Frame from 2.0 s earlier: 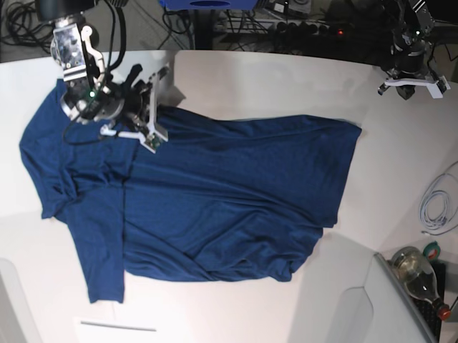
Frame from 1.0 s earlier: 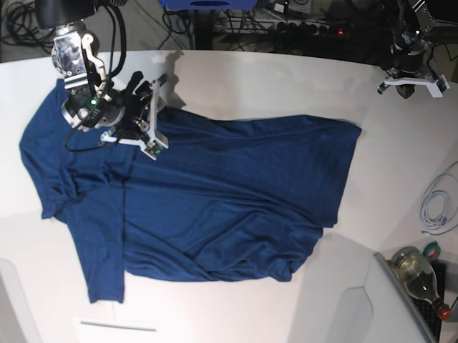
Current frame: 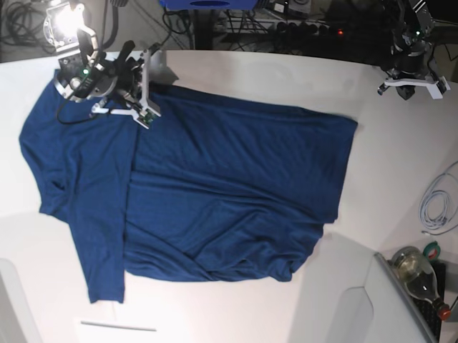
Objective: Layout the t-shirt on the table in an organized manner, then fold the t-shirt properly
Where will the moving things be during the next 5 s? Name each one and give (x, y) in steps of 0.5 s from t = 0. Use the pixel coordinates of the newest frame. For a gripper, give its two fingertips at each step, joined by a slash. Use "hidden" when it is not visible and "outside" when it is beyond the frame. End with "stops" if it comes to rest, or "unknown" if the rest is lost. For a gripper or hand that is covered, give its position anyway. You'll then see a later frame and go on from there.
blue long-sleeved t-shirt: (180, 182) (180, 179) (180, 177) (179, 176) (179, 175) (180, 174) stops
robot's left gripper: (404, 96)/(404, 96) (380, 103)/(380, 103) (334, 159)/(334, 159) (338, 154)/(337, 154) (343, 163)/(343, 163) (348, 112)/(348, 113) (353, 131)/(353, 131) (389, 81)/(376, 91) (364, 104)/(352, 115) (358, 110)/(357, 111) (358, 109)/(357, 110)
robot's right gripper: (154, 92)/(153, 93) (158, 79)/(147, 90) (170, 114)/(170, 115) (174, 77)/(173, 78) (166, 92)/(166, 93) (74, 111)/(74, 111) (61, 104)/(60, 104) (37, 116)/(15, 118) (25, 104)/(0, 97) (48, 88)/(26, 80) (52, 80)/(36, 75)

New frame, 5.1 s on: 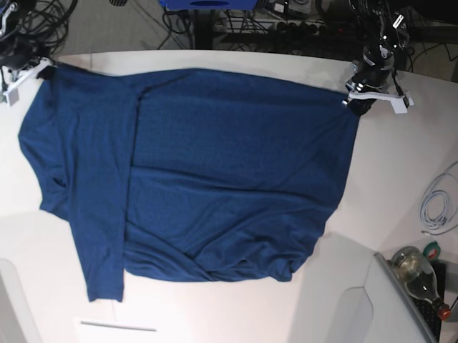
blue long-sleeved t-shirt: (182, 171) (185, 166) (185, 165) (185, 164) (185, 162) (183, 157) (183, 161) (183, 171) (183, 180) stops
robot's left gripper: (358, 109)/(357, 110) (366, 105)/(365, 106) (366, 104)/(365, 105) (366, 104)/(365, 105) (372, 99)/(371, 100) (370, 93)/(368, 93) (371, 109)/(370, 109) (365, 139)/(364, 140) (361, 150)/(361, 151) (356, 151)/(356, 152) (357, 158)/(356, 159)
robot's right gripper: (48, 78)/(44, 76) (35, 82)/(35, 82) (67, 78)/(44, 72) (66, 76)/(65, 76) (51, 71)/(50, 71) (51, 64)/(50, 64) (49, 78)/(48, 78) (63, 126)/(62, 126) (51, 139)/(50, 139) (55, 141)/(54, 141) (57, 149)/(42, 143)

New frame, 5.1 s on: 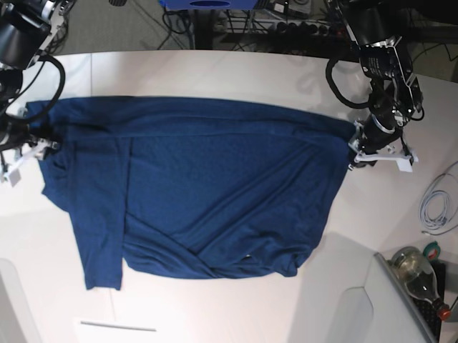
robot's left gripper: (361, 157)/(354, 165) (423, 135)/(410, 159) (445, 84)/(445, 85) (444, 85)/(444, 85) (443, 85)/(443, 85) stops
robot's right gripper: (56, 153)/(41, 146) (80, 241)/(63, 239) (78, 219)/(62, 215) (72, 221)/(70, 220) (87, 227)/(87, 227) (135, 174)/(135, 174) (96, 213)/(82, 211) (85, 229)/(69, 222) (107, 219)/(106, 219) (190, 200)/(189, 200) (250, 188)/(249, 188)

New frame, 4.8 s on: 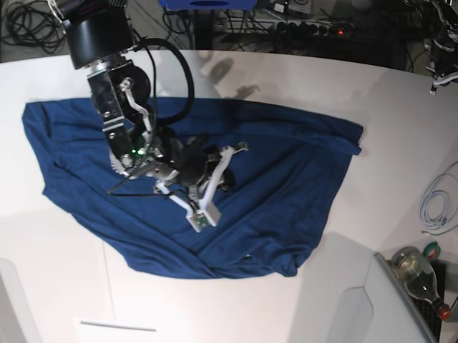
robot's left gripper: (441, 83)/(441, 83) (441, 83)/(441, 83) (403, 109)/(403, 109) (377, 114)/(366, 124) (356, 134)/(347, 142) (351, 132)/(349, 134) (359, 130)/(347, 140) (357, 128)/(354, 130) (364, 125)/(362, 127) (367, 121)/(357, 130) (362, 122)/(361, 124)
robot's right gripper: (230, 189)/(229, 189) (251, 191)/(250, 191) (198, 182)/(177, 190) (114, 146)/(95, 150) (72, 135)/(53, 136) (35, 117)/(17, 110) (41, 108)/(18, 95) stops

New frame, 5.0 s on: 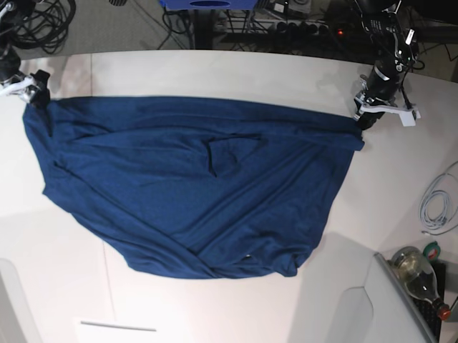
blue long-sleeved t-shirt: (189, 179) (189, 179) (187, 177) (186, 174) (187, 168) (189, 158) (192, 148) stops
robot's left gripper: (362, 122)/(361, 124) (351, 124)/(351, 124) (353, 125)/(353, 126) (357, 132)/(356, 133) (374, 135)/(374, 136) (369, 115)/(368, 115) (369, 89)/(368, 89) (369, 90)/(368, 90) (404, 91)/(390, 103) (353, 128)/(353, 128) (334, 109)/(334, 109)
robot's right gripper: (39, 109)/(17, 96) (30, 111)/(11, 94) (32, 122)/(26, 113) (14, 123)/(13, 123) (5, 139)/(4, 138) (18, 109)/(18, 108) (18, 92)/(17, 91) (19, 92)/(14, 87) (6, 151)/outside (54, 180)/(38, 179) (50, 176)/(49, 176)

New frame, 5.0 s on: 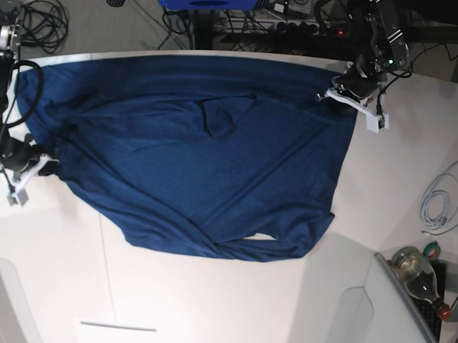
blue long-sleeved t-shirt: (193, 146) (191, 146) (188, 147) (188, 147) (188, 147) (187, 149) (187, 151) (186, 153) stops
robot's left gripper: (334, 109)/(334, 109) (335, 111)/(335, 111) (336, 111)/(336, 111) (343, 119)/(343, 119) (340, 112)/(340, 112) (341, 112)/(340, 112) (341, 112)/(341, 112) (352, 156)/(352, 156) (335, 158)/(335, 158) (348, 153)/(348, 153) (348, 152)/(348, 152)
robot's right gripper: (50, 176)/(49, 176) (33, 190)/(32, 190) (29, 192)/(13, 187) (64, 170)/(47, 178) (54, 175)/(54, 175) (37, 195)/(36, 195) (24, 193)/(22, 193) (88, 219)/(69, 224) (114, 224)/(96, 225) (105, 230)/(105, 230) (134, 228)/(115, 229)

